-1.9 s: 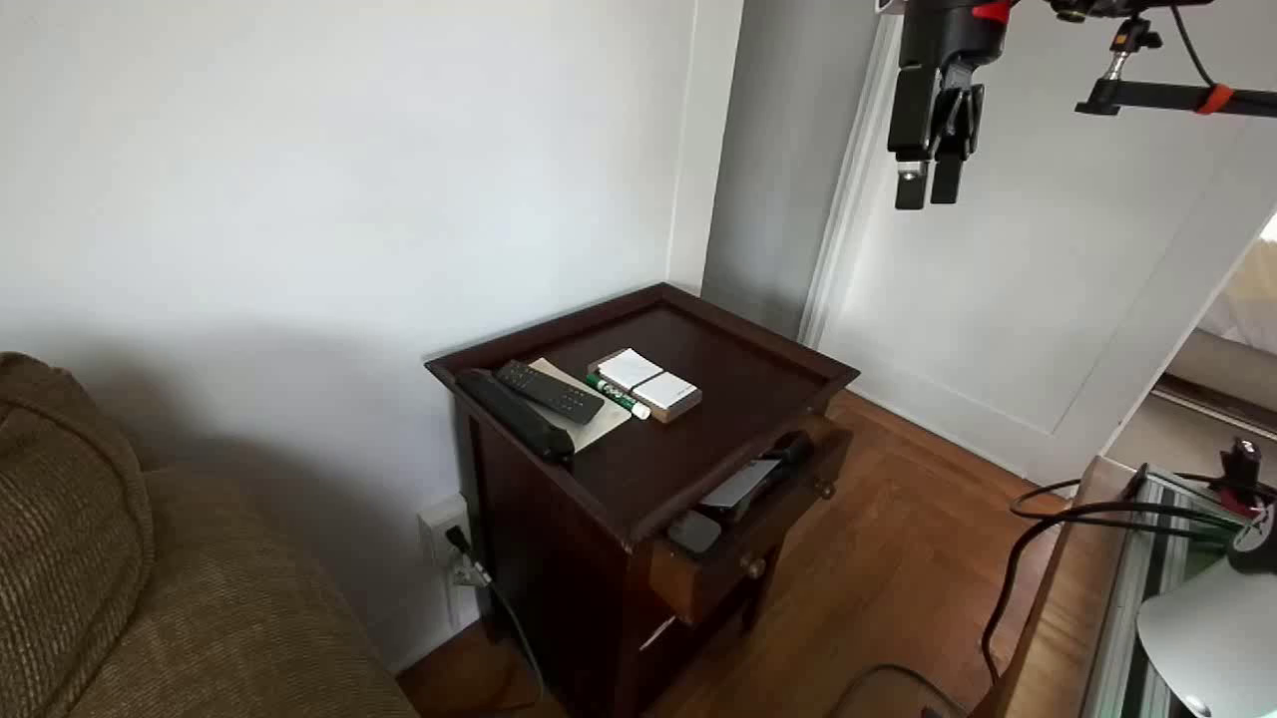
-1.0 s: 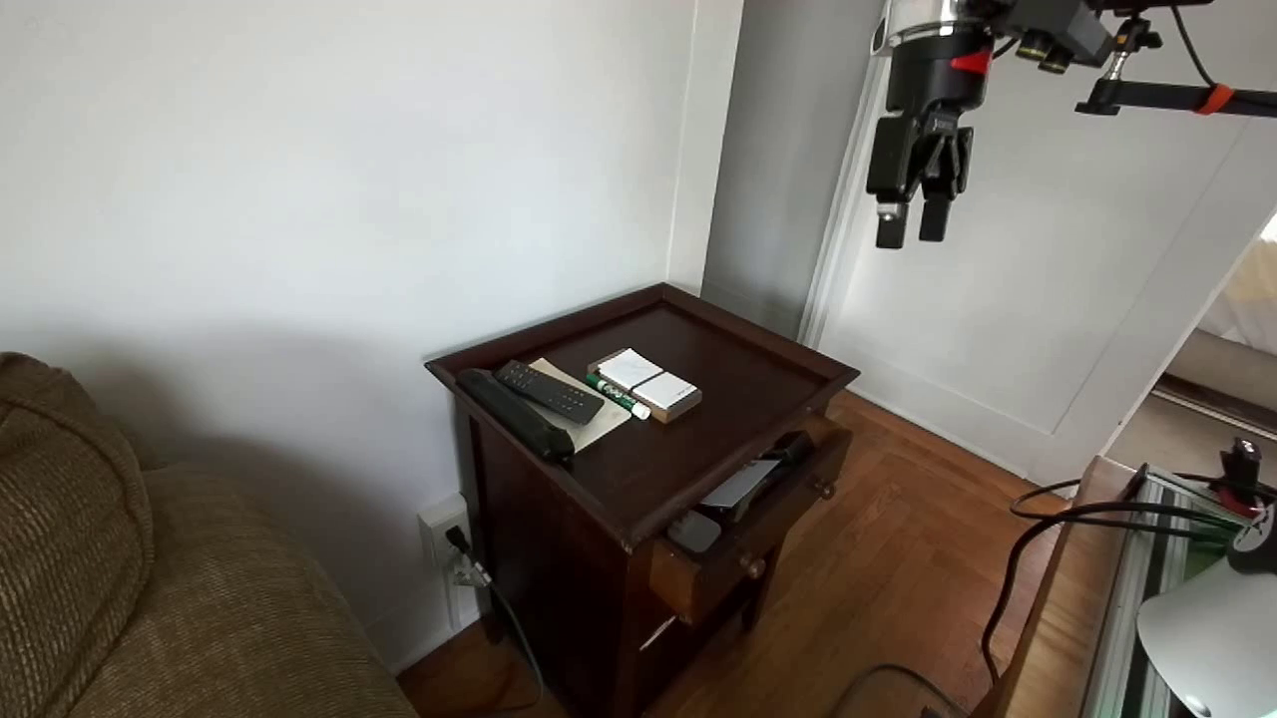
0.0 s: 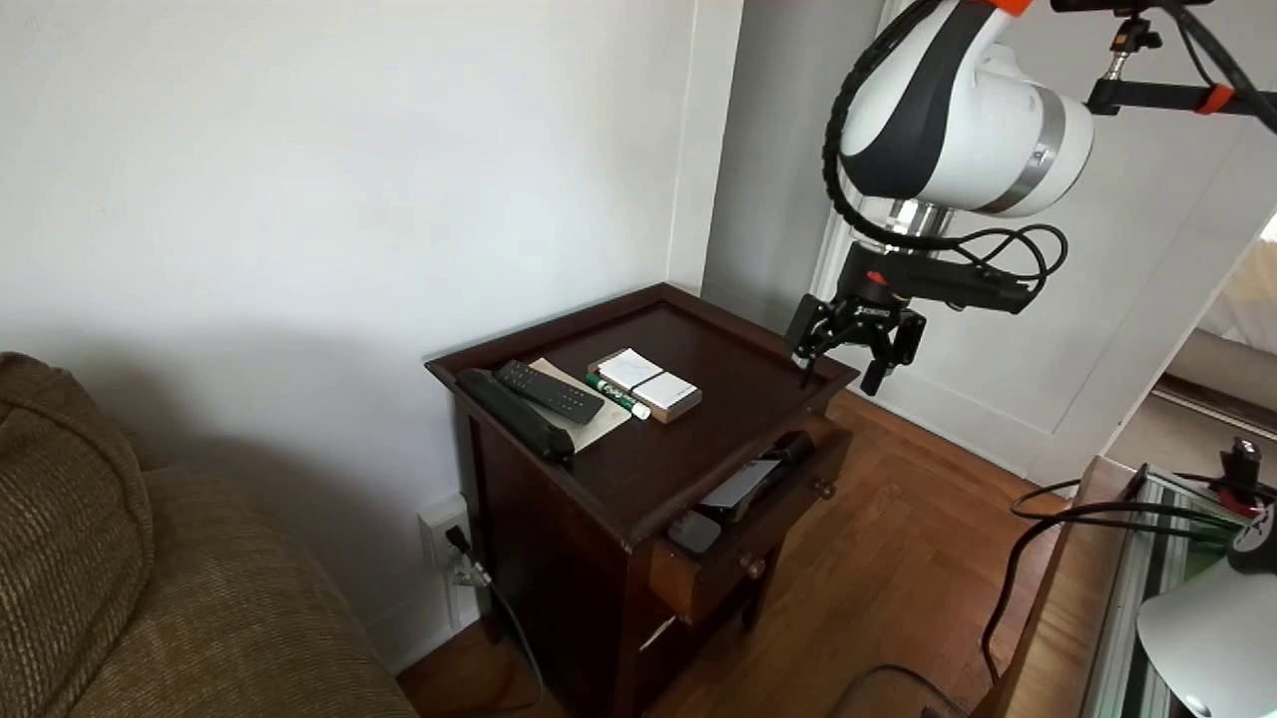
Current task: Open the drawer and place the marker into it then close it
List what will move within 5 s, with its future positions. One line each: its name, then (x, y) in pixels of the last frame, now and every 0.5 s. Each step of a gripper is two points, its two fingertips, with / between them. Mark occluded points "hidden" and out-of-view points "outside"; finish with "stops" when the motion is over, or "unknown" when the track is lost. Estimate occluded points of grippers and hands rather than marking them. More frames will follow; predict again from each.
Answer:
gripper: (864, 390)/(801, 386) (866, 443)/(797, 428) (895, 484)/(823, 468) (889, 487)/(817, 469) (851, 498)/(784, 471) (845, 507)/(780, 474) (844, 504)/(784, 464) (849, 520)/(787, 480) (846, 534)/(787, 493) (844, 510)/(788, 470) (833, 525)/(779, 482)

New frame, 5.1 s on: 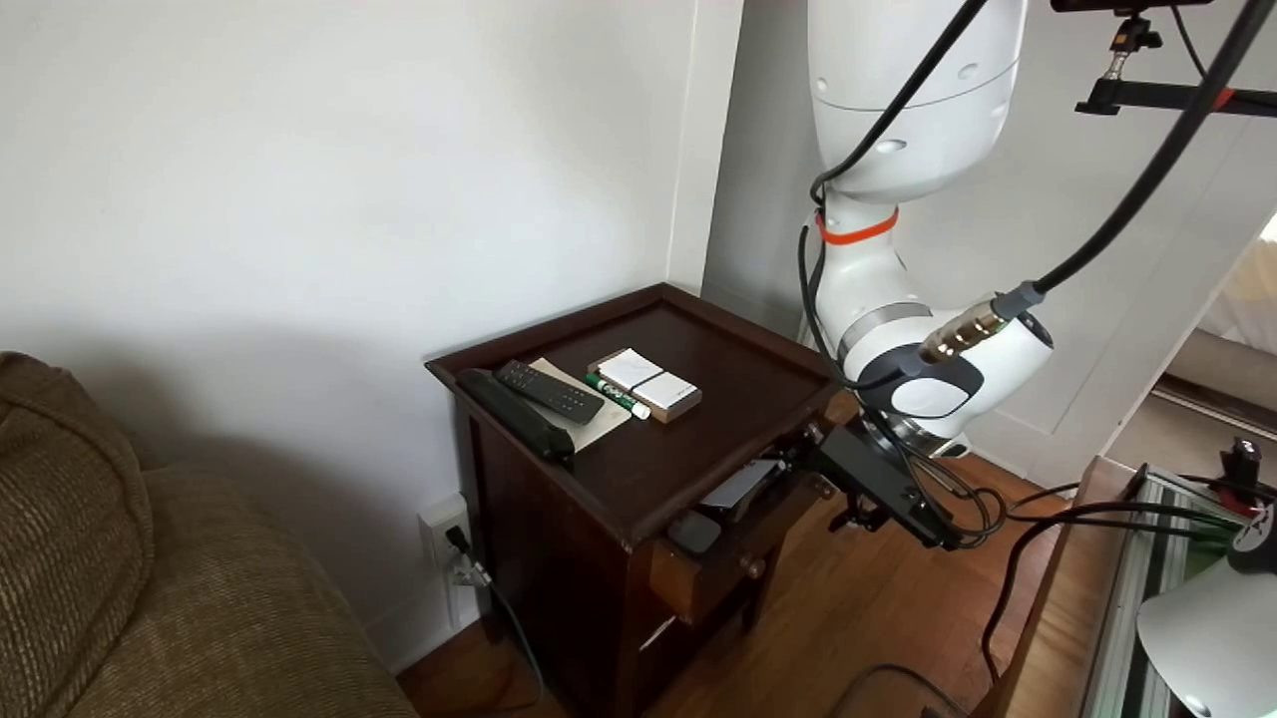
dark wooden drawer: (730, 517) (731, 518) (733, 519) (735, 521) (737, 523) (743, 529) (753, 537) (758, 542) (779, 557) stops
gripper: (829, 528)/(777, 485) (793, 523)/(770, 500) (791, 522)/(773, 504) (799, 526)/(781, 510) (801, 526)/(783, 512) (807, 531)/(789, 516) (826, 545)/(807, 529) (840, 552)/(810, 529) (925, 590)/(851, 548) (966, 552)/(887, 518) (948, 523)/(870, 499)

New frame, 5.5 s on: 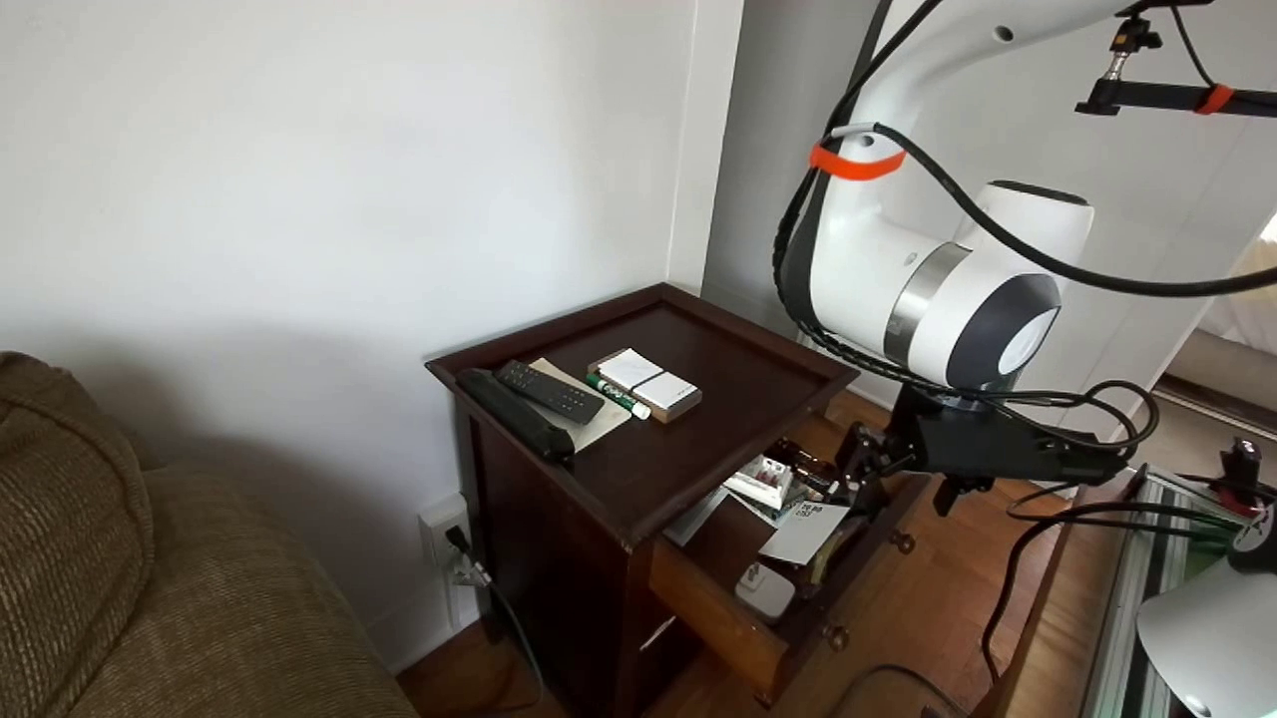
gripper: (934, 510)/(856, 505) (934, 508)/(856, 503) (937, 471)/(863, 478) (898, 408)/(835, 430) (802, 349)/(749, 373) (779, 333)/(726, 355) (709, 312)/(657, 324) (699, 355)/(648, 361) (671, 355)/(624, 361) (653, 372)/(606, 380) (644, 385)/(598, 394)

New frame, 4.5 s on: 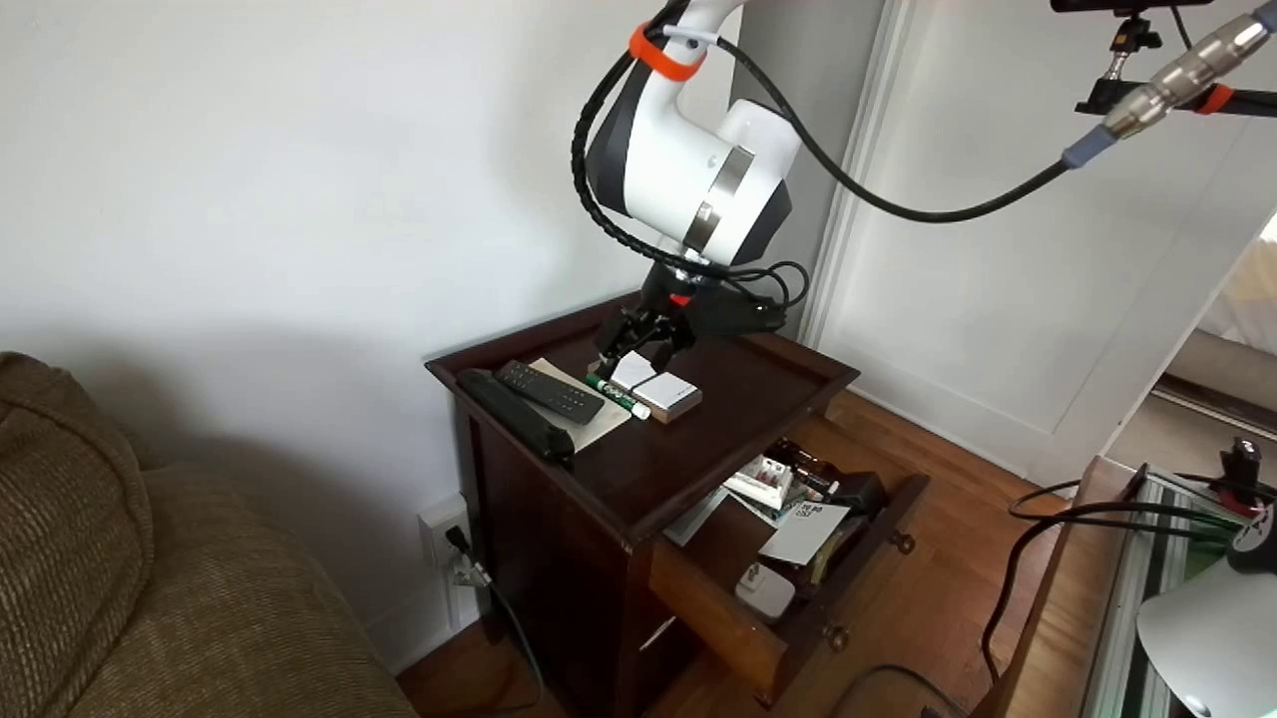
gripper: (654, 370)/(606, 378) (645, 384)/(598, 394) (642, 392)/(598, 404) (637, 395)/(594, 408) (642, 400)/(600, 413) (662, 392)/(620, 405) (661, 391)/(622, 404) (661, 398)/(623, 414) (649, 404)/(624, 415) stops

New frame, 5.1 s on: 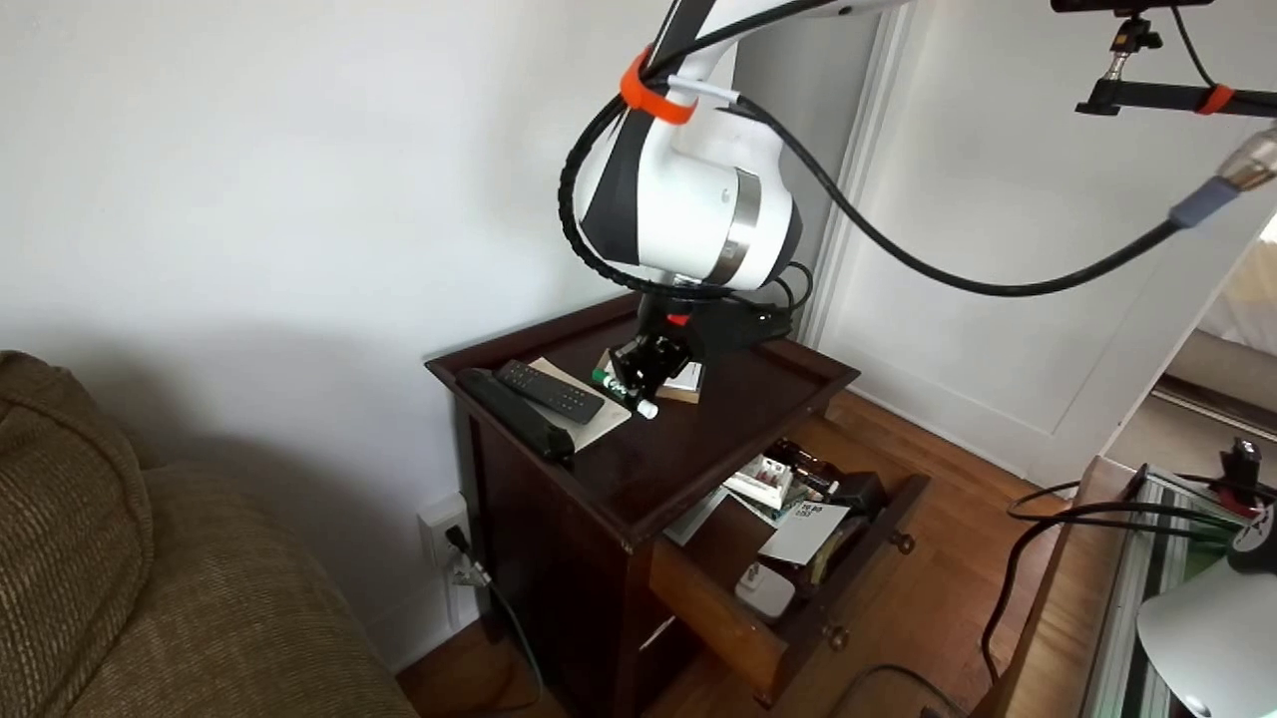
green and white marker: (625, 393) (677, 391) (724, 389) (772, 398) (806, 409) (827, 420) (808, 477) (788, 512) stops
gripper: (643, 403)/(632, 406) (696, 405)/(682, 406) (731, 404)/(717, 402) (779, 415)/(764, 411) (814, 438)/(798, 432) (833, 453)/(817, 445) (847, 451)/(823, 438) (879, 435)/(815, 408) (877, 431)/(805, 422) (871, 438)/(804, 440) (888, 503)/(821, 507)

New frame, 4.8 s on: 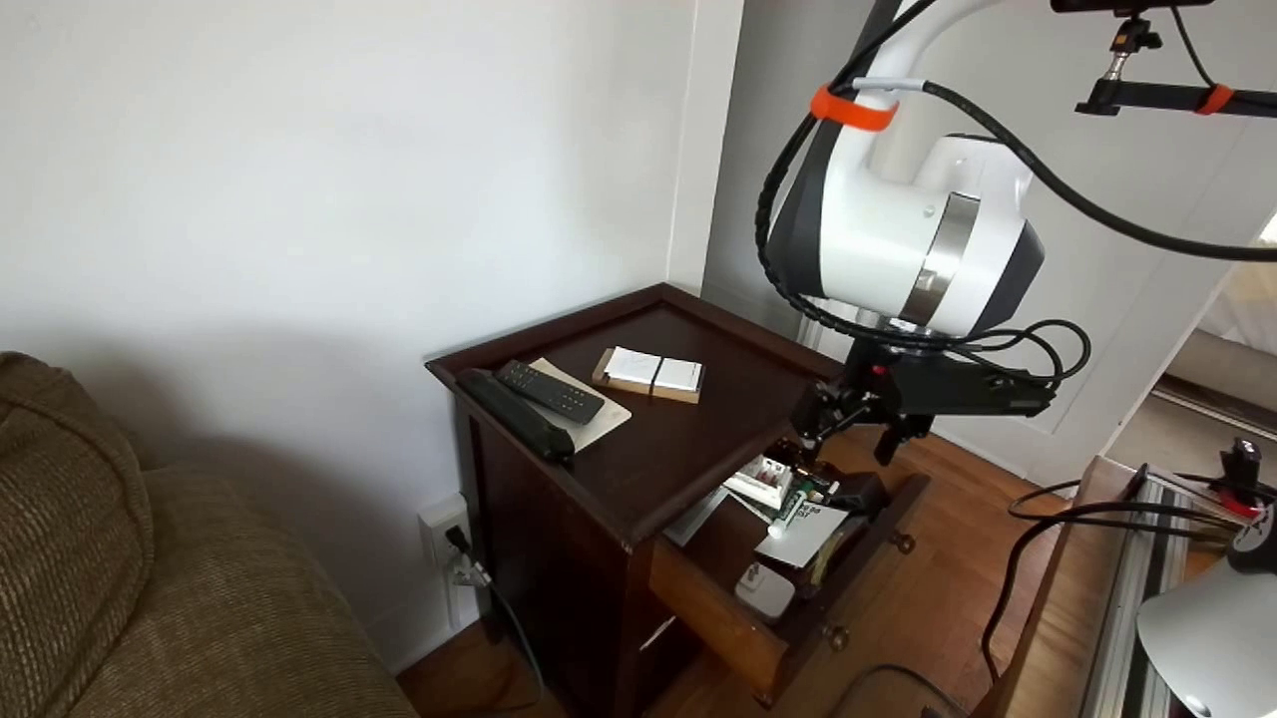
dark wooden drawer: (786, 562) (786, 562) (786, 562) (786, 562) (786, 562) (783, 560) (769, 549) (747, 531) (712, 503) stops
green and white marker: (788, 513) (788, 513) (788, 513) (788, 513) (788, 513) (785, 510) (770, 497) (758, 487) hidden hidden hidden
gripper: (876, 463)/(809, 465) (907, 521)/(844, 534) (924, 543)/(870, 570) (927, 556)/(881, 592) (908, 557)/(864, 596) (907, 570)/(861, 605) (881, 583)/(861, 598) (832, 520)/(802, 537) (806, 473)/(760, 494) (819, 505)/(771, 524) (801, 506)/(774, 518)

